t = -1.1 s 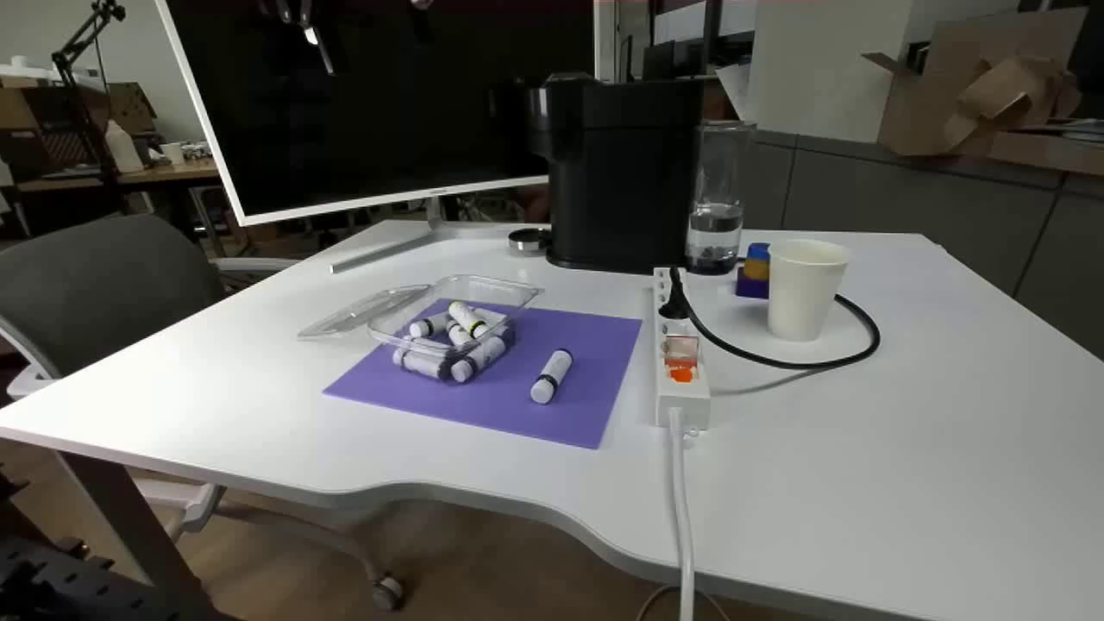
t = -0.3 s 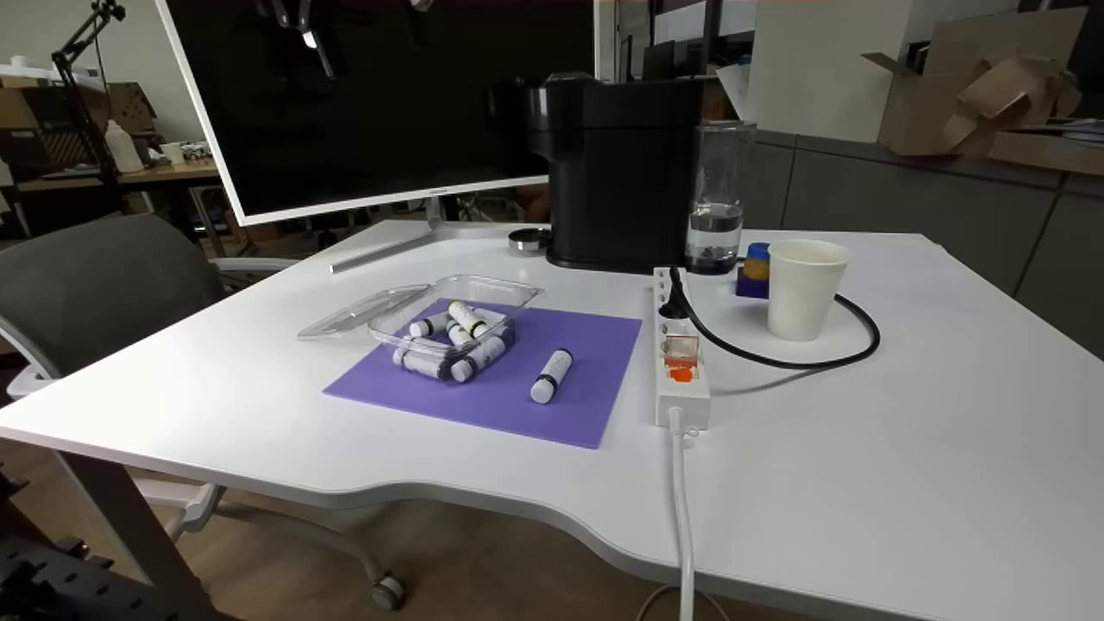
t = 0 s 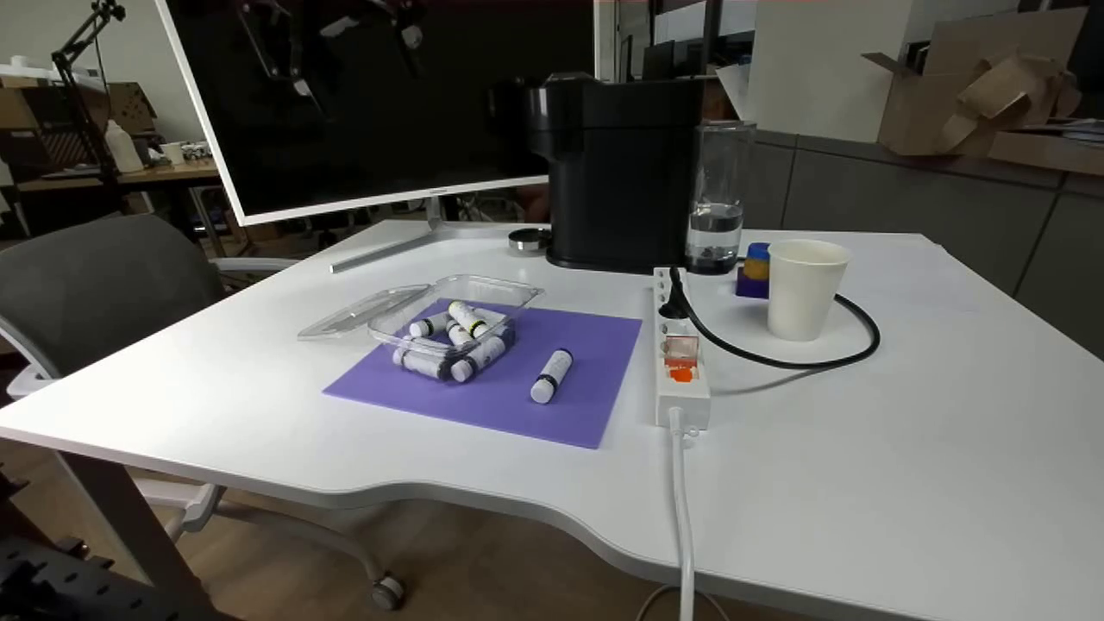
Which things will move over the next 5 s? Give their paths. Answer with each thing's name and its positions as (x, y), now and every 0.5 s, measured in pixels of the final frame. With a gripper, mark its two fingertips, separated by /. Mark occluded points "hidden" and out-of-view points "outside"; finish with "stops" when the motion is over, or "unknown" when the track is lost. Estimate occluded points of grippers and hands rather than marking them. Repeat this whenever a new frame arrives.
clear plastic container lid: (364, 310) (364, 310) (364, 310) (364, 310) (364, 310) (364, 310) (364, 310) (364, 310) (364, 302) (369, 280) (373, 258)
black robot gripper: (323, 116)/(419, 76) (311, 215)/(399, 175) (300, 255)/(383, 217) (316, 280)/(388, 229) (326, 323)/(384, 267) (333, 347)/(383, 290) (336, 355)/(380, 298) (336, 352)/(374, 295) (333, 333)/(364, 274) (345, 297)/(383, 245) (356, 261)/(402, 217)

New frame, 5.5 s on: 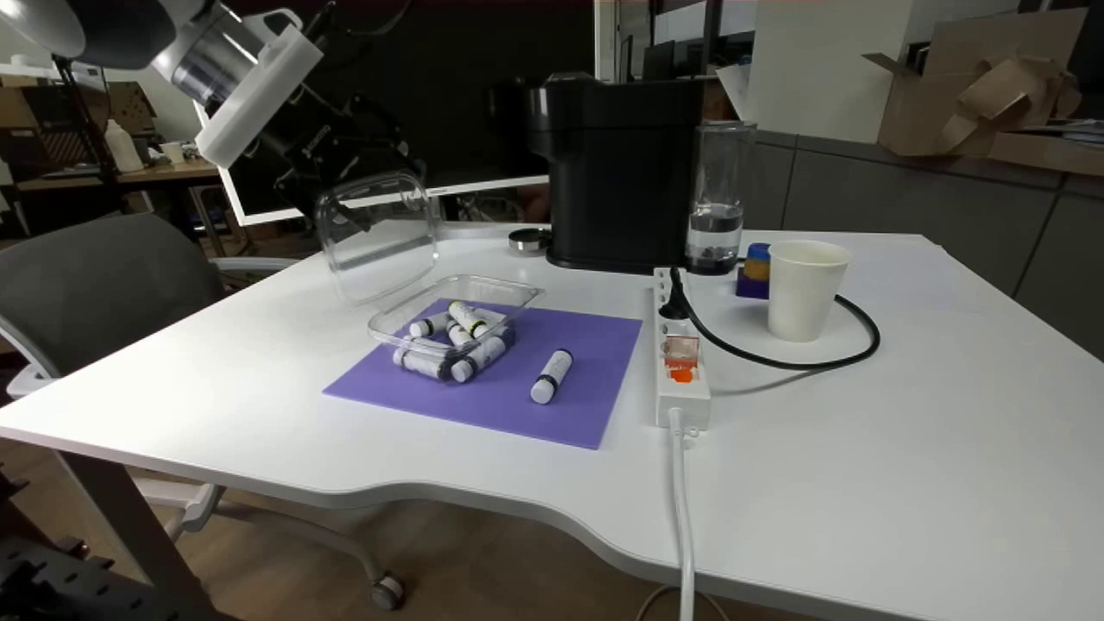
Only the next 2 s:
clear plastic container lid: (378, 238) (397, 241) (418, 258) (440, 283) (455, 302)
black robot gripper: (367, 228)/(419, 190) (387, 208)/(453, 181) (403, 207)/(475, 187) (417, 215)/(492, 202) (428, 221)/(504, 212)

